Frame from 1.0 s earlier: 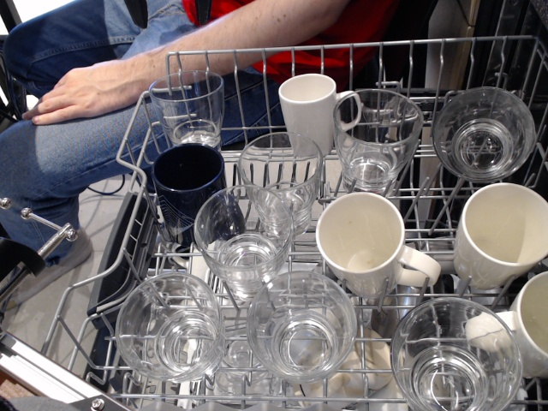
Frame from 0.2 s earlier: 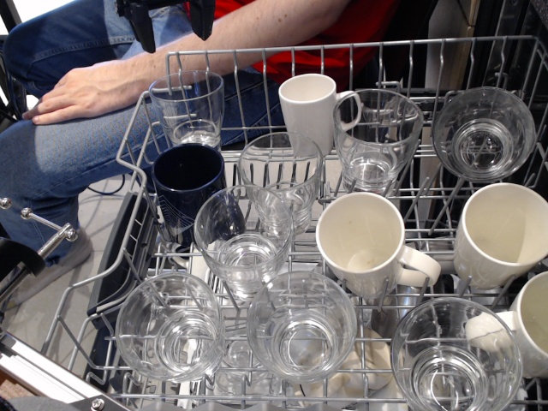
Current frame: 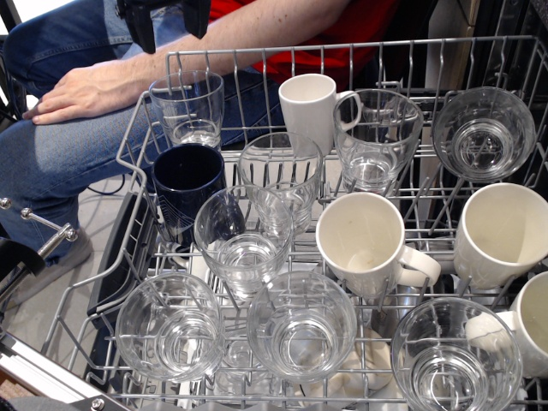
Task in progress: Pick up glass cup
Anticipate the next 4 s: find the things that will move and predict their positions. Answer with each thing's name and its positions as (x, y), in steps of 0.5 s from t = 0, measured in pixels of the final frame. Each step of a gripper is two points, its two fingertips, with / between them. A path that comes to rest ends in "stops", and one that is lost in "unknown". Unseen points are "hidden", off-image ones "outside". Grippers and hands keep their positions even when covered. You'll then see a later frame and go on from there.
clear glass cup: (189, 110) (189, 110) (189, 110) (189, 110) (189, 110) (190, 111) (193, 112) (209, 82) (212, 30)
black robot gripper: (150, 53)/(200, 37) (157, 72)/(194, 51) (163, 72)/(195, 47) (160, 91)/(187, 62) (166, 129)/(190, 98) (178, 135)/(192, 116) (174, 139)/(181, 129) (180, 96)/(188, 88) (176, 27)/(185, 21)

